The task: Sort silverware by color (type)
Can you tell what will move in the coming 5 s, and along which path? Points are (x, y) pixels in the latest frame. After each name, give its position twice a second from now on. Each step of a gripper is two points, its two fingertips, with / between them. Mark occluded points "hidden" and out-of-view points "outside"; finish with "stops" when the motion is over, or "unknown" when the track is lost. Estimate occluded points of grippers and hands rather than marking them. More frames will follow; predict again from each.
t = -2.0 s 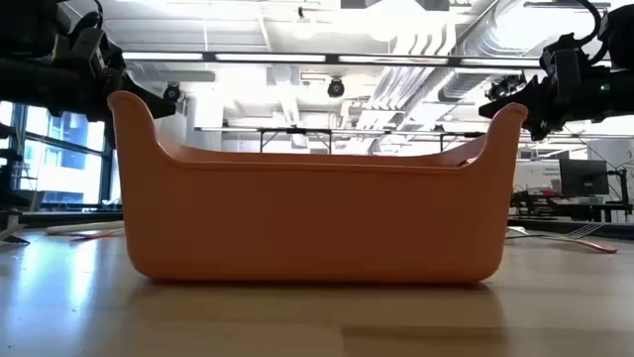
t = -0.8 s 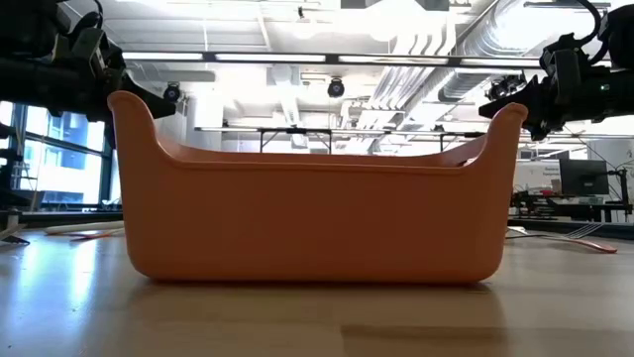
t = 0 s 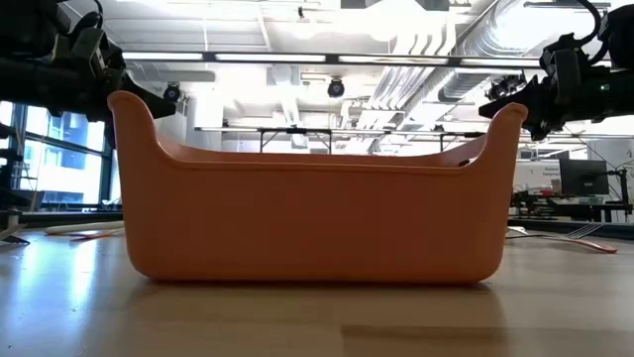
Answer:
robot's left gripper: (175, 111)/(175, 111) (175, 111)/(175, 111) (176, 108)/(176, 107) (179, 91)/(179, 91) (176, 101)/(176, 101) (175, 115)/(175, 115) stops
robot's right gripper: (479, 113)/(479, 113) (479, 113)/(479, 113) (479, 113)/(479, 113) (489, 88)/(489, 88) (494, 65)/(494, 65) (457, 120)/(462, 122) (425, 167)/(437, 171) (448, 203)/(446, 203) (445, 221)/(441, 219) (446, 234)/(444, 233) (449, 234)/(449, 234)

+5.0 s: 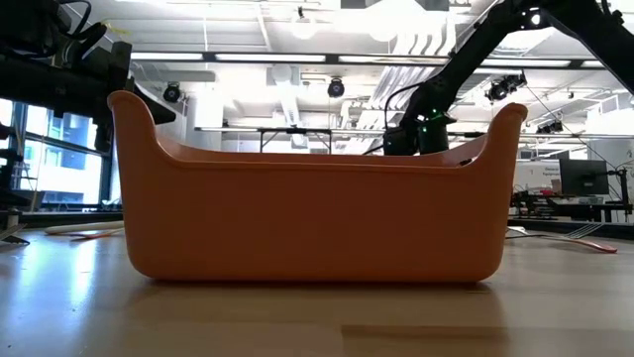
fork with thick pale handle: hidden hidden hidden (357, 13) (342, 120) hidden hidden hidden hidden hidden hidden
robot's left gripper: (176, 118)/(176, 118) (176, 118)/(176, 118) (176, 118)/(176, 118) (176, 118)/(176, 118) (176, 118)/(176, 118) (176, 118)/(176, 118) (177, 118)/(177, 118) (178, 117)/(178, 117) (178, 130)/(178, 130) (172, 168)/(172, 168) (165, 164)/(167, 161)
robot's right gripper: (449, 234)/(449, 234) (440, 195)/(440, 195) (406, 101)/(407, 103) (325, 4)/(329, 11) (307, 139)/(312, 144) (305, 191)/(309, 195) (299, 176)/(311, 192) (246, 54)/(247, 57) (232, 114)/(232, 114) (289, 89)/(289, 89) (360, 83)/(360, 83)

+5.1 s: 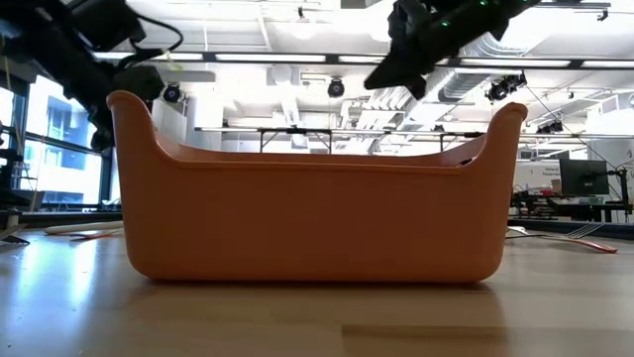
slim silver fork: (8, 235) (8, 235) (8, 235) (8, 235) (8, 235) (7, 213) (24, 125) (132, 104) (247, 122) (300, 145) hidden
robot's left gripper: (166, 160)/(168, 158) (120, 148)/(120, 142) outside outside outside outside outside (183, 112)/(183, 112) (291, 125)/(291, 125) (325, 170)/(325, 170) (311, 205)/(312, 205)
robot's right gripper: (366, 86)/(366, 86) (385, 102)/(385, 102) (388, 105)/(388, 105) (388, 107)/(388, 107) (388, 108)/(388, 108) (388, 108)/(388, 108) (388, 107)/(388, 107) (390, 99)/(390, 99) stops

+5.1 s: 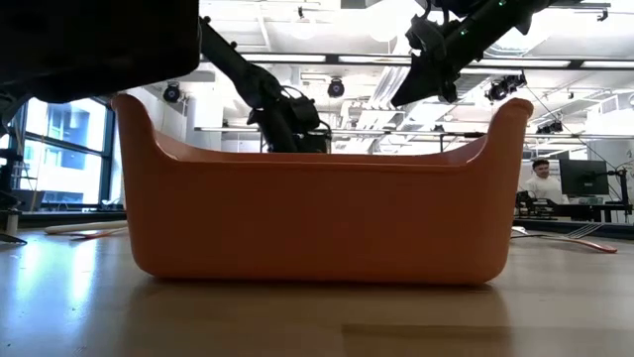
slim dark metal fork: (545, 235) (545, 235) (545, 235) (545, 235) (550, 235) (528, 224) (515, 217) hidden hidden hidden hidden
robot's left gripper: (311, 204)/(312, 204) (313, 172)/(314, 172) (292, 137)/(292, 137) (245, 140)/(245, 140) (242, 138)/(243, 138) (242, 138)/(242, 138) (243, 137)/(243, 137) (243, 138)/(243, 138) (239, 143)/(239, 143) stops
robot's right gripper: (392, 104)/(392, 104) (392, 104)/(392, 104) (435, 121)/(435, 122) (532, 206)/(526, 208) (540, 249)/(530, 248) (536, 249)/(536, 249) (490, 182)/(490, 182) (374, 86)/(374, 86) (298, 164)/(298, 164) (330, 208)/(330, 208) (315, 219)/(315, 219)

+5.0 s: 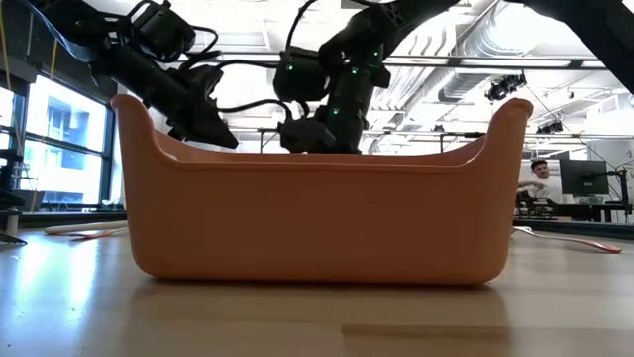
fork with thick white handle: (104, 226) (104, 226) (104, 226) (104, 226) (104, 226) (104, 226) (104, 226) (104, 226) (114, 219) (176, 146) (246, 62)
robot's left gripper: (238, 145)/(238, 145) (238, 145)/(238, 145) (238, 145)/(238, 145) (229, 150)/(229, 150) (205, 163)/(205, 163) (158, 169)/(164, 164) (116, 207)/(124, 203) (89, 237)/(97, 236) (101, 228)/(104, 227) (165, 169)/(168, 166) (236, 71)/(237, 65)
robot's right gripper: (315, 219)/(315, 219) (316, 196)/(322, 199) (308, 72)/(308, 73) (337, 60)/(337, 60) (393, 45)/(393, 45) (399, 51)/(399, 51) (400, 51)/(400, 51) (400, 51)/(400, 51) (400, 52)/(400, 52) (400, 54)/(400, 54) (405, 66)/(405, 66)

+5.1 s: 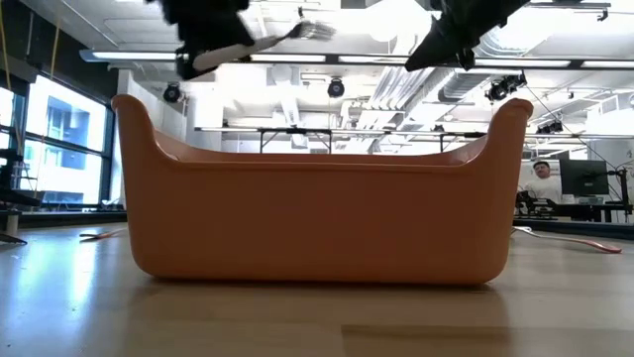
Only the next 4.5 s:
fork with thick white handle: (260, 46) (289, 82) (313, 111) hidden hidden hidden hidden hidden hidden hidden
robot's left gripper: (249, 56)/(250, 49) (303, 78)/(304, 72) (278, 134)/(282, 127) (247, 202)/(257, 192) (275, 113)/(279, 104) (291, 57)/(291, 56) (242, 126)/(242, 126) (227, 150)/(227, 150) (241, 143)/(241, 143) (252, 155)/(252, 155)
robot's right gripper: (406, 69)/(406, 69) (408, 76)/(408, 76) (409, 77)/(409, 77) (409, 77)/(409, 77) (409, 77)/(409, 77) (405, 70)/(405, 70) (405, 72)/(405, 72) (411, 79)/(411, 79) (482, 118)/(482, 118) (583, 111)/(583, 111)

